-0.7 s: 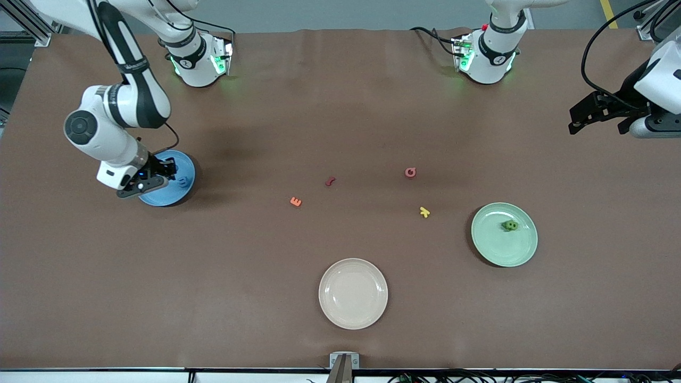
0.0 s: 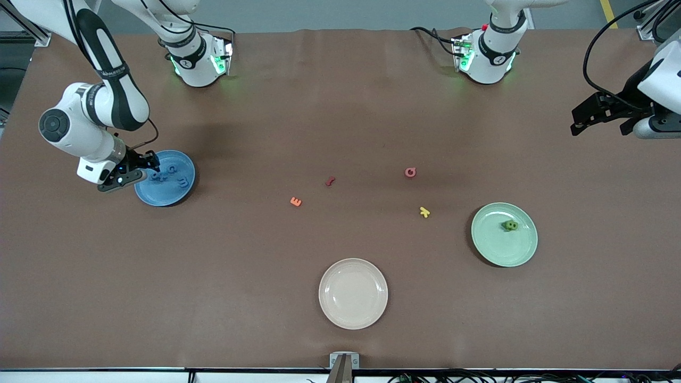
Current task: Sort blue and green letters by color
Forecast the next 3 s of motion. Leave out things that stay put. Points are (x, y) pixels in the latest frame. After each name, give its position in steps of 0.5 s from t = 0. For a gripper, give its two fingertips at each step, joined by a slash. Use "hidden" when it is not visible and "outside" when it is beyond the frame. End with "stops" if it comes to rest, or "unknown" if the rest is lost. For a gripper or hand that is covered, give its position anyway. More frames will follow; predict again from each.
robot's left gripper: (574, 133)/(619, 132) (580, 134)/(626, 133) (580, 135)/(626, 134) (582, 135)/(627, 134) (584, 137)/(629, 136) stops
robot's right gripper: (141, 175)/(157, 169) (136, 177)/(163, 169) (106, 171)/(140, 170) (64, 171)/(104, 171) (50, 169)/(92, 169) (59, 161)/(99, 161) (57, 151)/(96, 150)

